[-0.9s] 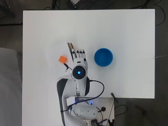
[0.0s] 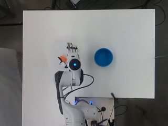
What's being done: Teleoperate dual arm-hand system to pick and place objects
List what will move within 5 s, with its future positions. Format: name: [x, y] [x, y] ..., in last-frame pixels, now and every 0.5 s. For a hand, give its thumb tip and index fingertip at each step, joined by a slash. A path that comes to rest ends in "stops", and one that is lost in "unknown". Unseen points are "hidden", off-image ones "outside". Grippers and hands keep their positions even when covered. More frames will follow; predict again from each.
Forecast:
orange cube: [63, 59] [63, 59] [62, 59] [62, 59] [61, 60] [73, 42] [92, 38] [105, 44] [104, 50] [106, 54] [102, 54]
five-fingered robot hand: [58, 57]/[68, 44] [57, 60]/[65, 48] [57, 61]/[63, 51] [57, 62]/[62, 53] [57, 62]/[61, 54] [69, 44]/[75, 36] [87, 39]/[94, 33] [100, 44]/[108, 39] [99, 50]/[106, 45] [101, 54]/[110, 48] [96, 52]/[110, 43]

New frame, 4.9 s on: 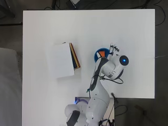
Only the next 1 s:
five-fingered robot hand: [98, 53]/[112, 44] [89, 50]/[101, 39] [80, 48]/[90, 34]

